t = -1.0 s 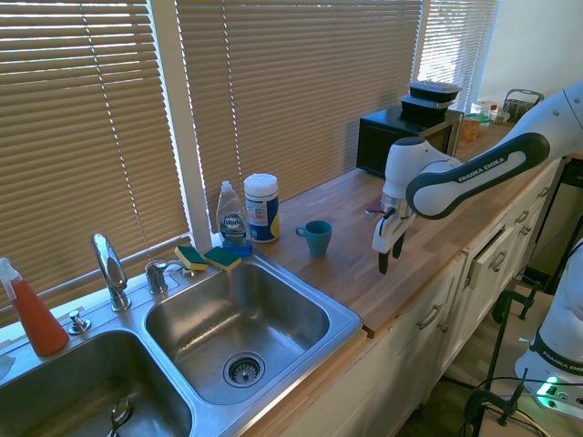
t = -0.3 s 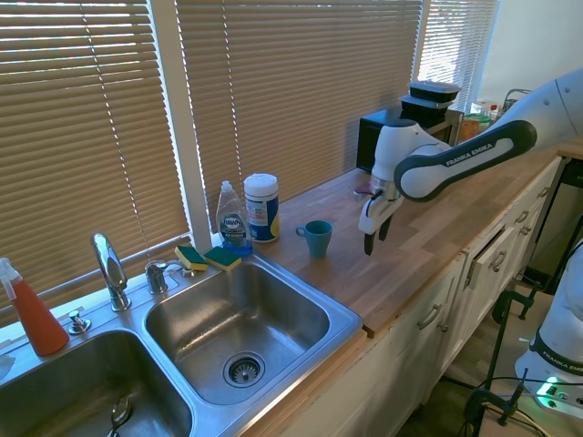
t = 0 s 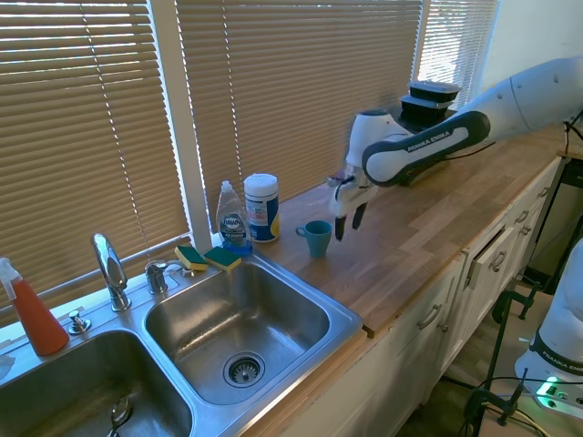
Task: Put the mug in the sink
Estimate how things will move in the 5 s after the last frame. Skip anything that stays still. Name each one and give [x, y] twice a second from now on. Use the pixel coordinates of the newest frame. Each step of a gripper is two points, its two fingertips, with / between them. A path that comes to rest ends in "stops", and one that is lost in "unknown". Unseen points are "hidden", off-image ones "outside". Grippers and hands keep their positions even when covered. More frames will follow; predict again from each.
teal mug: [317, 238] [317, 238] [317, 238] [317, 238] [317, 238] [316, 237] [308, 240] [278, 256] [235, 287] [217, 310] [215, 323]
gripper: [357, 233]/[342, 244] [337, 219]/[319, 226] [333, 226]/[314, 233] [332, 236]/[313, 243] [330, 240]/[318, 244] [324, 242]/[320, 243] [319, 244]/[318, 244] [291, 256]/[291, 256] [249, 290]/[248, 290] [229, 309]/[229, 309] [227, 328]/[227, 328]

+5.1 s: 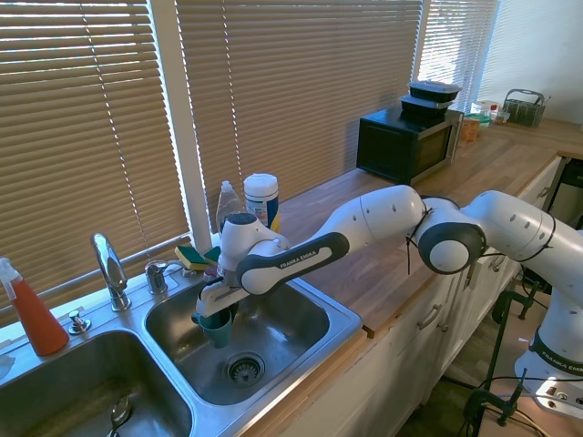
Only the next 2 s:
teal mug: [215, 327] [216, 333] [217, 341] stops
gripper: [226, 330]/[226, 330] [226, 336]/[226, 337] [226, 343]/[226, 343] [229, 340]/[222, 345] [230, 332]/[214, 343]

